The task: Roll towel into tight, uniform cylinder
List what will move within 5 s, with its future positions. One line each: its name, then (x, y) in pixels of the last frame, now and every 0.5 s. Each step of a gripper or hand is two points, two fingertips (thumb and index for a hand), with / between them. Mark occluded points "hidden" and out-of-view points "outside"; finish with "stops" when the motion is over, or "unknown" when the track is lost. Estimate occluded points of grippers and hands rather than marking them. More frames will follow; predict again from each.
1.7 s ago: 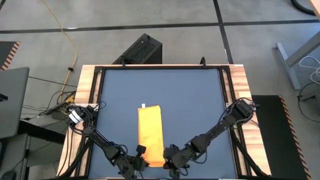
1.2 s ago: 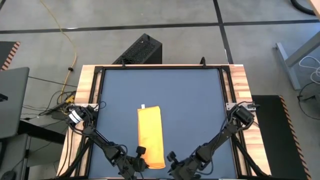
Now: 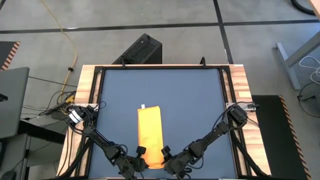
robot's left gripper: (148, 168)/(148, 168) (148, 168)/(148, 168) (148, 168)/(148, 168) (148, 168)/(148, 168) (148, 168)/(148, 168) (148, 168)/(148, 168) (147, 171)/(147, 171) (148, 171)/(147, 172) (149, 176)/(147, 179) (151, 175)/(151, 175) (153, 169)/(153, 169)
robot's right gripper: (165, 170)/(161, 165) (164, 167)/(161, 162) (163, 167)/(161, 161) (167, 173)/(164, 167) (165, 172)/(162, 166) (163, 166)/(161, 160) (165, 165)/(165, 164) (166, 172)/(166, 171) (165, 170)/(165, 169) stops

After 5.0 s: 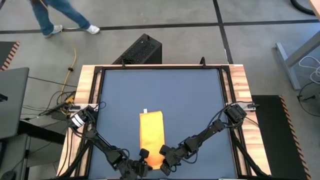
bystander's hand: outside outside outside (155, 3)/(153, 4) (176, 6)/(173, 8) (193, 9)/(190, 11) (242, 21)/(240, 30) (252, 37)/(252, 45) outside outside outside
robot's right gripper: (164, 170)/(164, 169) (162, 169)/(164, 167) (164, 172)/(167, 169) (168, 166)/(170, 162) (149, 131)/(150, 128) (152, 114)/(152, 114) (152, 115)/(153, 114) (155, 110)/(156, 109) (161, 122)/(162, 119) (170, 162)/(169, 159) (167, 172)/(166, 168)

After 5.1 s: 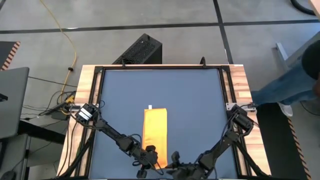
robot's left gripper: (154, 167)/(154, 167) (154, 167)/(154, 167) (155, 167)/(155, 167) (155, 167)/(155, 167) (152, 167)/(152, 167) (147, 173)/(147, 173) (149, 169)/(148, 172) (148, 164)/(147, 168) (146, 164)/(146, 165) (145, 171)/(145, 171) (147, 170)/(147, 170)
robot's right gripper: (167, 172)/(165, 168) (166, 174)/(164, 167) (165, 170)/(163, 165) (164, 167)/(164, 166) (164, 168)/(164, 167) (163, 167)/(163, 166) (162, 167)/(162, 167) (162, 167)/(162, 167) (162, 168)/(163, 167) (164, 171)/(164, 169) (170, 173)/(170, 167)

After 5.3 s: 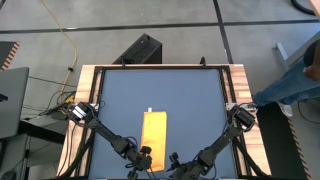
yellow folded towel: (154, 141) (154, 141) (154, 142) (155, 143) (157, 145) (156, 144) (159, 134) (166, 118) stops
robot's left gripper: (147, 169)/(147, 169) (147, 169)/(147, 169) (147, 170)/(147, 170) (147, 169)/(147, 169) (147, 170)/(147, 170) (147, 169)/(147, 169) (152, 161)/(152, 161) (159, 142)/(159, 142) stops
robot's right gripper: (169, 177)/(166, 171) (165, 174)/(162, 169) (163, 171)/(161, 166) (164, 173)/(164, 173) (164, 173)/(164, 170) (157, 135)/(158, 130) (163, 115)/(164, 112) (170, 98)/(171, 95) (172, 134)/(171, 131) (170, 143)/(171, 139) (171, 143)/(172, 136)

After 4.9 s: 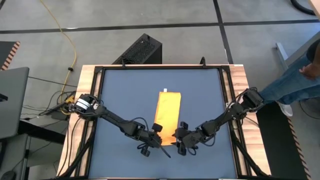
bystander's hand: (299, 71)/(302, 75) (297, 73)/(301, 78) (297, 78)/(301, 83) (298, 77)/(302, 82) (297, 73)/(301, 78) (297, 69)/(301, 74) (297, 69)/(301, 75) (296, 71)/(300, 75) stops
robot's right gripper: (171, 144)/(172, 136) (171, 143)/(172, 136) (170, 144)/(171, 138) (172, 144)/(172, 144) (174, 145)/(174, 145) (175, 143)/(175, 143) (175, 145)/(177, 143) (178, 149)/(178, 144) (179, 148)/(176, 145) (176, 149)/(173, 145) (178, 146)/(175, 142)

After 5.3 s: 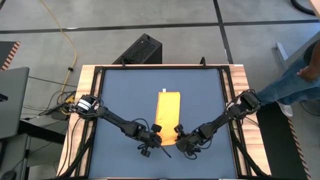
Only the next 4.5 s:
yellow folded towel: (167, 118) (169, 122) (169, 125) stops
robot's left gripper: (158, 143)/(158, 143) (158, 144)/(158, 144) (155, 150)/(155, 151) (159, 146)/(158, 148) (158, 146)/(157, 147) (153, 152)/(152, 153) (152, 152)/(151, 154) (155, 146)/(154, 148) (164, 147)/(162, 149) (166, 149)/(166, 151)
robot's right gripper: (176, 142)/(175, 140) (177, 148)/(177, 147) (175, 150)/(175, 150) (176, 151)/(176, 151) (176, 151)/(176, 151) (177, 151)/(177, 151) (178, 152)/(178, 152) (178, 150)/(178, 150) stops

